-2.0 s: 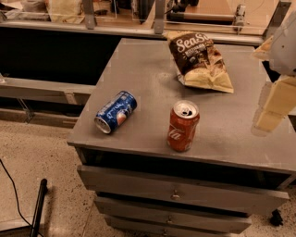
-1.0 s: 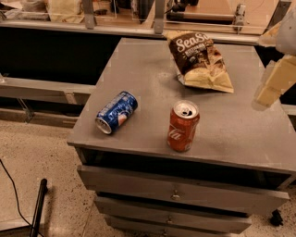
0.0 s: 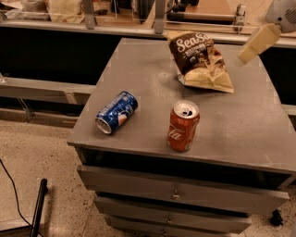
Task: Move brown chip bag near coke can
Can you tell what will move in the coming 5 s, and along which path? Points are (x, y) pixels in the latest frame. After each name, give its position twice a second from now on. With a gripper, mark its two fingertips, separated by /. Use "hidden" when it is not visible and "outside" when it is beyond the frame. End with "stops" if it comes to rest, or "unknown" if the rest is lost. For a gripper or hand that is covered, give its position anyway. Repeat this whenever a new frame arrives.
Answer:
robot gripper with yellow fingers: (237, 63)/(239, 56) (218, 49)/(221, 44) (204, 52)/(207, 46) (200, 52)/(204, 45) (195, 50)/(199, 44) (187, 55)/(193, 46) (186, 59)/(193, 49) (190, 62)/(194, 56) (191, 64)/(195, 60) stops

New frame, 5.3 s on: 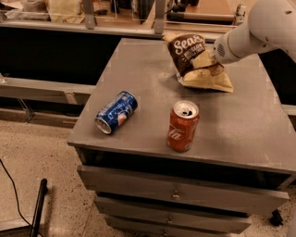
brown chip bag: (198, 62) (204, 56) (222, 35) (236, 26) (242, 25) (244, 29) (248, 45) (255, 62) (259, 69) (258, 76) (257, 78)
robot gripper with yellow fingers: (192, 63)/(195, 59) (198, 57)/(202, 53) (219, 38)/(222, 34) (233, 27)/(236, 24) (240, 26)/(242, 23) (241, 30)/(244, 26) (245, 45)/(247, 41) (250, 62)/(253, 58) (253, 69)/(256, 64) (256, 76)/(258, 71) (256, 79)/(258, 74)

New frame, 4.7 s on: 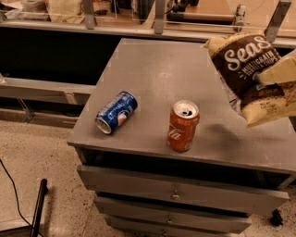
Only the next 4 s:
brown chip bag: (258, 78) (255, 80) (250, 87) (240, 95) (234, 100) (227, 106) (218, 112) stops
robot gripper with yellow fingers: (257, 79)/(259, 74) (254, 81)/(256, 76) (249, 87)/(251, 82) (241, 94)/(243, 89) (234, 99)/(236, 94) (230, 103)/(232, 96) (225, 108)/(230, 95) (225, 115)/(231, 92) (241, 111)/(246, 87)

